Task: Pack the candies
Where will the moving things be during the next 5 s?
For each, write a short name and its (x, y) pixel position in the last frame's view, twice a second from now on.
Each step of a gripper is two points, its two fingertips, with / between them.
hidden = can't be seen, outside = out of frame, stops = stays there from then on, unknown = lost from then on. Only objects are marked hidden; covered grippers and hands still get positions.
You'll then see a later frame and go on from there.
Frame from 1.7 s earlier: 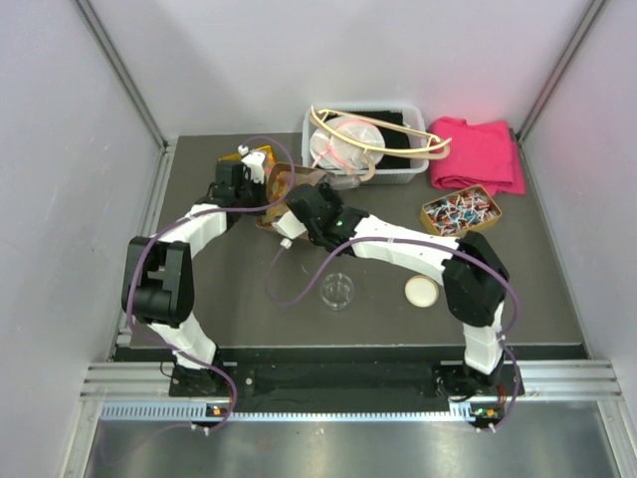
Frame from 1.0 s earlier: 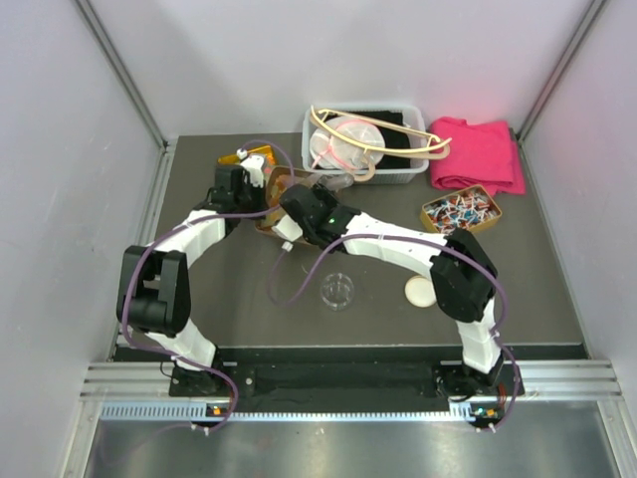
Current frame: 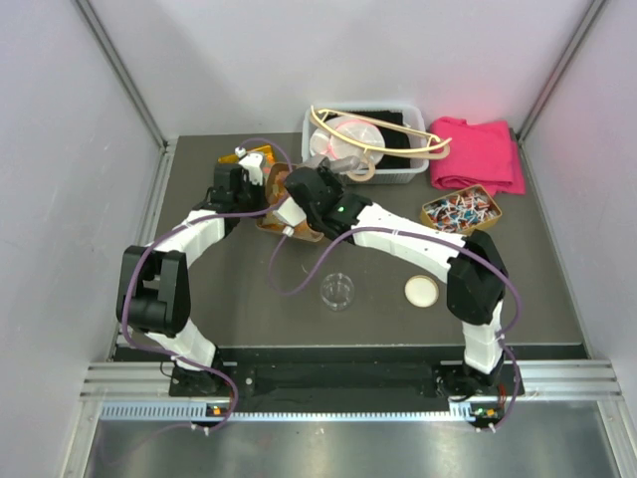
brown tin of gummy candies: (295, 203) (295, 206) (296, 210) (297, 213) (297, 220) (297, 227) (300, 230) (300, 228) (301, 229) (301, 225) (301, 220)
clear plastic scoop: (322, 167) (322, 178) (323, 189) (325, 201) (326, 209) (332, 212) (343, 206) (344, 205) (344, 204) (342, 201) (340, 195)
robot's left gripper: (268, 204)/(268, 204) (267, 203)/(267, 203) (267, 210)/(267, 210) (268, 212)/(268, 212) (268, 217)/(268, 217) (267, 222)/(267, 222) (272, 221)/(272, 221) (270, 222)/(270, 222) (271, 219)/(271, 219) stops
robot's right gripper: (332, 166)/(326, 160) (329, 171)/(323, 166) (335, 188)/(329, 183) (333, 201)/(328, 196) (333, 212)/(328, 205) (337, 214)/(333, 208) (347, 208)/(343, 202) (346, 206)/(342, 200) (347, 207)/(343, 201) (343, 206)/(339, 200) (338, 204)/(334, 197)

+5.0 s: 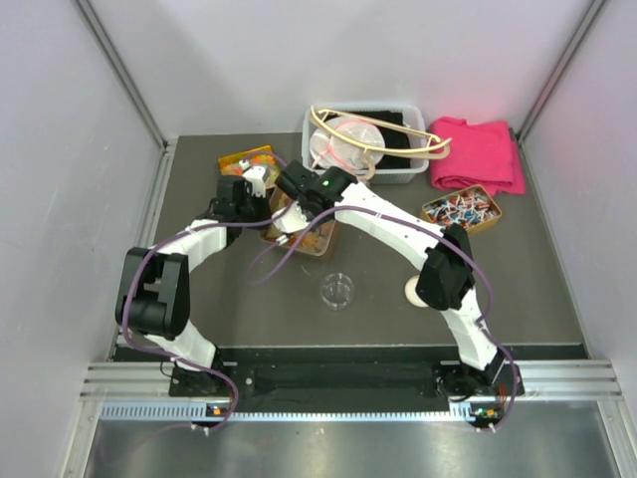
clear plastic scoop: (340, 194) (339, 188) (339, 186) (340, 184) (340, 195) (333, 202) (331, 205) (329, 211) (326, 217) (320, 219) (312, 223)
robot's right gripper: (338, 204)/(334, 197) (337, 198)/(332, 191) (341, 182)/(336, 176) (341, 184)/(335, 179) (341, 198)/(336, 192) (336, 204)/(330, 199) (334, 207)/(329, 202) (330, 212)/(326, 206) (329, 227)/(326, 220) (328, 226)/(325, 220) (317, 225)/(314, 218)

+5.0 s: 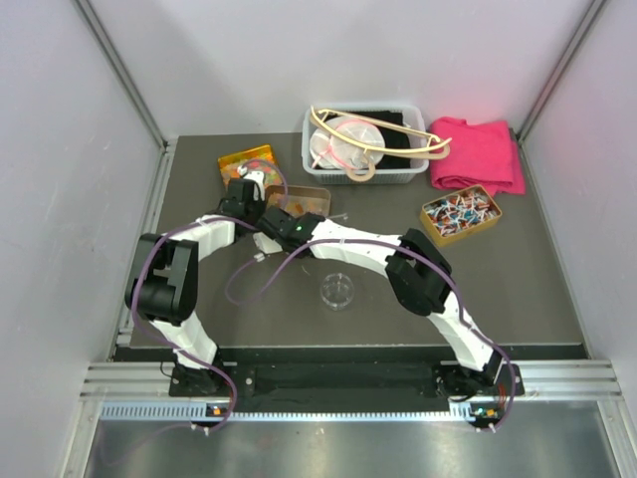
clear plastic scoop: (312, 223) (305, 226) (303, 229) (308, 234) (310, 234) (311, 234) (312, 233) (315, 228) (328, 235) (345, 253) (360, 273)
robot's left gripper: (263, 224)/(263, 224) (263, 224)/(263, 224) (262, 226)/(262, 226) (265, 225)/(267, 225) (268, 216)/(273, 216) (265, 207)/(285, 208) (248, 190)/(271, 188) (235, 187)/(261, 182) (240, 181)/(266, 180) (242, 182)/(266, 184) (245, 195)/(268, 200)
robot's right gripper: (317, 225)/(314, 218) (311, 227)/(309, 221) (310, 238)/(310, 231) (315, 241)/(316, 234) (313, 238)/(314, 232) (310, 237)/(312, 230) (308, 239)/(310, 232) (309, 238)/(312, 231) (318, 230)/(321, 224) (346, 242)/(348, 234) (387, 278)/(387, 269)

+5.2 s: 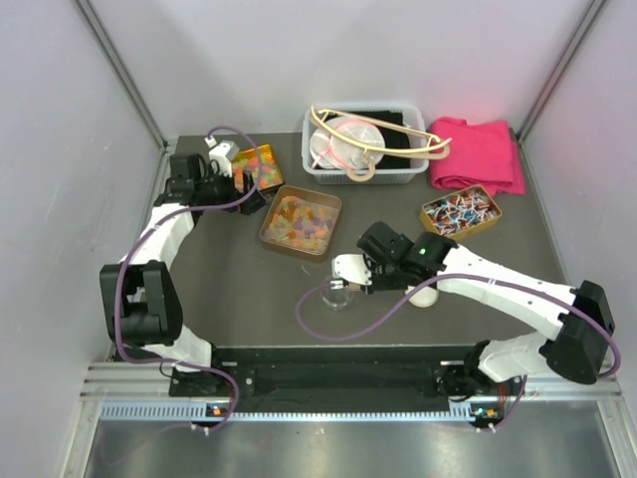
clear plastic scoop: (364, 281) (356, 283) (352, 285) (350, 277) (350, 265) (342, 250) (336, 239) (336, 240) (336, 241) (336, 239) (336, 232)
robot's left gripper: (244, 196)/(267, 202) (243, 196)/(266, 202) (242, 194)/(265, 200) (242, 196)/(266, 202) (261, 202)/(277, 208) (291, 210)/(298, 221) (292, 209)/(298, 219) (292, 210)/(298, 218) (293, 214)/(300, 222) (290, 213)/(299, 221) (263, 197)/(279, 203)
robot's right gripper: (390, 279)/(389, 271) (384, 280)/(383, 272) (380, 279)/(377, 271) (373, 269)/(370, 262) (370, 247)/(369, 238) (341, 227)/(342, 219) (333, 224)/(335, 216) (330, 230)/(332, 222) (328, 233)/(330, 225) (331, 231)/(333, 222) (334, 221)/(336, 212)

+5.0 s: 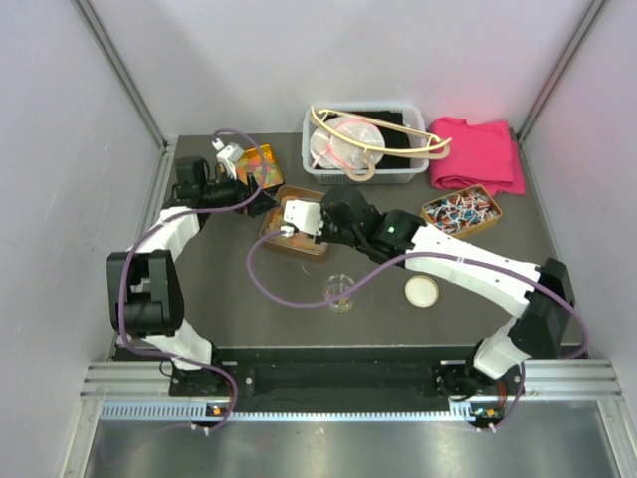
clear plastic scoop: (336, 233) (334, 219) (336, 224) (337, 229) (339, 231) (340, 232) (338, 230) (339, 234) stops
robot's left gripper: (263, 197)/(279, 203) (261, 216)/(279, 220) (278, 206)/(289, 211) (289, 206)/(295, 210) (294, 208)/(294, 212) (300, 215)/(300, 219) (301, 217)/(301, 217) (301, 218)/(301, 218) (303, 220)/(303, 220) stops
robot's right gripper: (334, 221)/(336, 212) (336, 219)/(337, 210) (328, 227)/(329, 219) (329, 232)/(330, 223) (338, 234)/(338, 225) (336, 226)/(337, 217) (334, 222)/(335, 214) (338, 225)/(339, 216) (339, 227)/(340, 219) (338, 230)/(340, 219) (333, 235)/(337, 215)

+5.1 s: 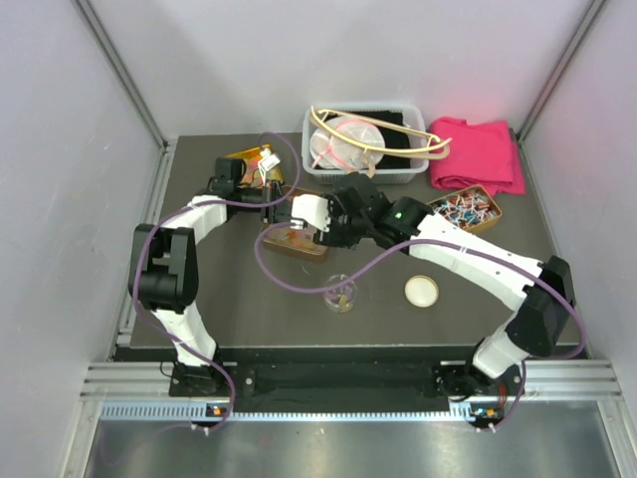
clear plastic scoop: (339, 236) (351, 235) (359, 239) (356, 238) (354, 237) (352, 235) (350, 233) (350, 234) (348, 236) (344, 225) (341, 212)
robot's left gripper: (307, 222)/(307, 222) (306, 221)/(306, 221) (306, 219)/(306, 219) (306, 218)/(306, 218) (306, 218)/(306, 218) (305, 217)/(305, 217) (304, 217)/(304, 217) (304, 219)/(304, 220) (292, 202)/(292, 207) (274, 219)/(282, 223) (269, 216)/(283, 221)
robot's right gripper: (334, 235)/(337, 214) (341, 220)/(346, 195) (345, 240)/(349, 215) (339, 234)/(342, 215) (338, 233)/(341, 215) (339, 230)/(341, 215) (339, 225)/(341, 217) (338, 229)/(339, 221) (338, 232)/(340, 224) (348, 217)/(349, 209) (346, 199)/(346, 191)

